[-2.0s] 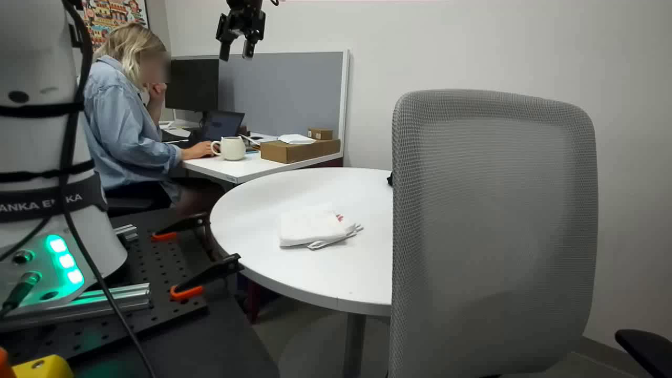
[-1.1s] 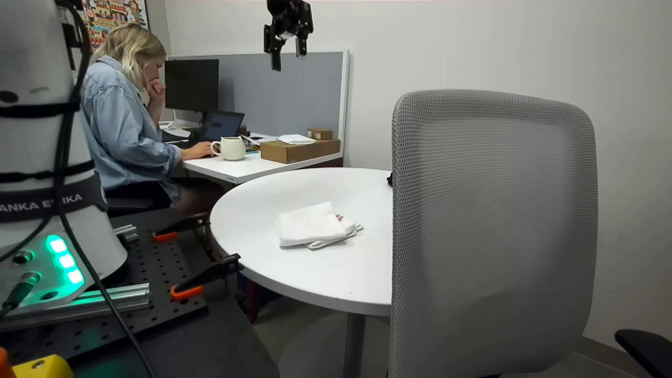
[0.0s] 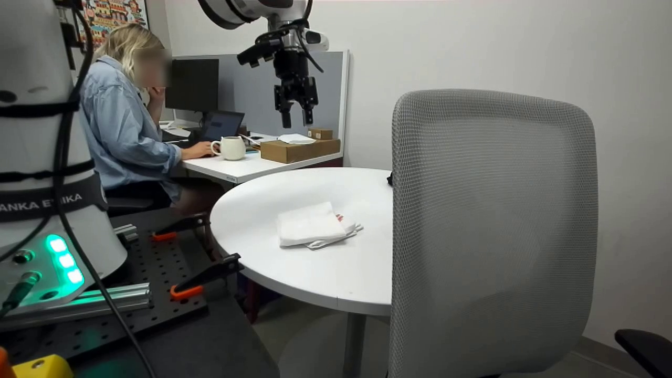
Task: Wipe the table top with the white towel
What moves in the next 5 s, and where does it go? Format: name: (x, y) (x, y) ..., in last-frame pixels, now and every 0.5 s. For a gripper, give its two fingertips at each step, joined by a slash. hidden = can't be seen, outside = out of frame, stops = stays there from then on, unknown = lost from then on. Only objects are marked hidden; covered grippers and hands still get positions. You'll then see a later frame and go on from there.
white towel: (316, 227) (316, 227) (316, 227) (316, 227) (316, 227) (316, 227) (316, 227) (316, 227) (307, 220) (288, 208) (312, 210)
gripper: (309, 127)/(290, 128) (317, 164)/(297, 161) (335, 185)/(314, 181) (330, 188)/(309, 182) (324, 201)/(303, 194) (323, 213)/(303, 206) (311, 229)/(294, 221) (306, 231)/(300, 228) (295, 222)/(294, 221) (276, 209)/(275, 209) (299, 211)/(297, 210)

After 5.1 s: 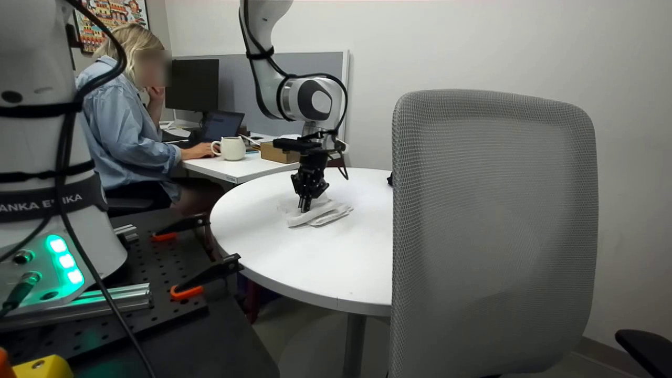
white towel: (316, 210) (342, 230) (302, 235) (274, 216) (300, 213) (295, 220) (291, 227) (273, 217) (281, 209) (325, 215) (347, 233)
gripper: (304, 212)/(302, 211) (331, 230)/(330, 229) (285, 236)/(284, 236) (259, 216)/(258, 215) (294, 214)/(293, 213) (329, 223)/(328, 222) (298, 230)/(297, 230) (247, 216)/(247, 215) (270, 211)/(269, 211) (314, 216)/(313, 215) (348, 235)/(347, 235)

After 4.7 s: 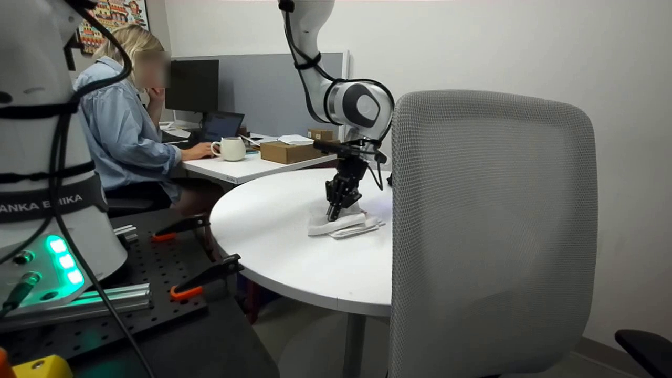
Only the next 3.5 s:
white towel: (342, 218) (349, 240) (320, 226) (289, 210) (305, 208) (318, 210) stops
gripper: (330, 220)/(329, 220) (341, 240)/(340, 240) (273, 227)/(272, 226) (267, 202)/(266, 201) (302, 203)/(301, 203) (316, 206)/(313, 205) (321, 176)/(305, 173) (298, 131)/(278, 132)

